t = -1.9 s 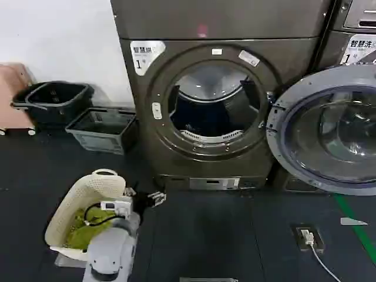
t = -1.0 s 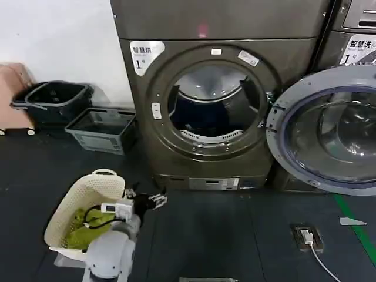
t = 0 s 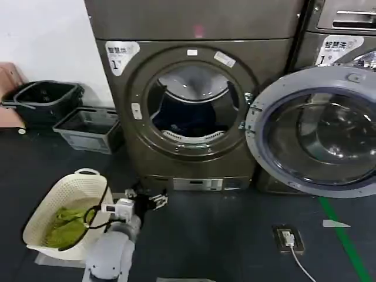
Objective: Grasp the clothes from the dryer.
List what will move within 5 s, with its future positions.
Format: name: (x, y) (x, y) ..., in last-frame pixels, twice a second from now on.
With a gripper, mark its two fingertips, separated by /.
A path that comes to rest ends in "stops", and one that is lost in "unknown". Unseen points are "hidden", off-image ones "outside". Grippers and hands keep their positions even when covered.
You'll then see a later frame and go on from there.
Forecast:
dark blue garment: (186, 119) (178, 119) (172, 120) (165, 120) (165, 120) (163, 123) (164, 127) (163, 133) (164, 137) (161, 144) (159, 151)

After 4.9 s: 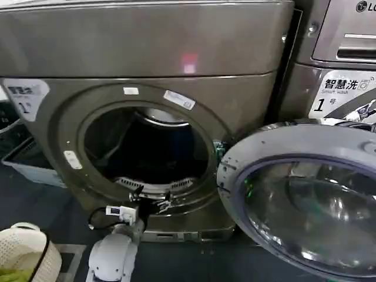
dark blue garment: (159, 149) (157, 158) (155, 171) (154, 176) stops
robot's left gripper: (144, 190)/(165, 194) (143, 189)/(164, 193) (142, 186)/(162, 190) (141, 179)/(161, 182) (145, 161)/(163, 163) (147, 148)/(164, 151) (152, 132)/(165, 143) (160, 140)/(163, 156) (162, 155)/(161, 171) (164, 166)/(163, 182) (164, 177)/(164, 192)

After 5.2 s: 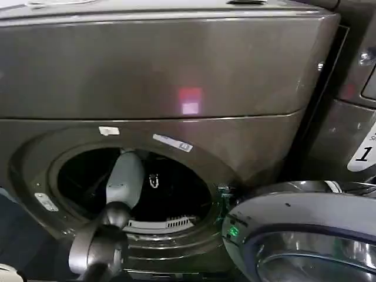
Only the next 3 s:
robot's left gripper: (165, 186)/(165, 187) (166, 186)/(166, 186) (168, 185)/(168, 185) (168, 183)/(168, 183) (168, 182)/(168, 182) (175, 170)/(175, 170) (183, 140)/(183, 140)

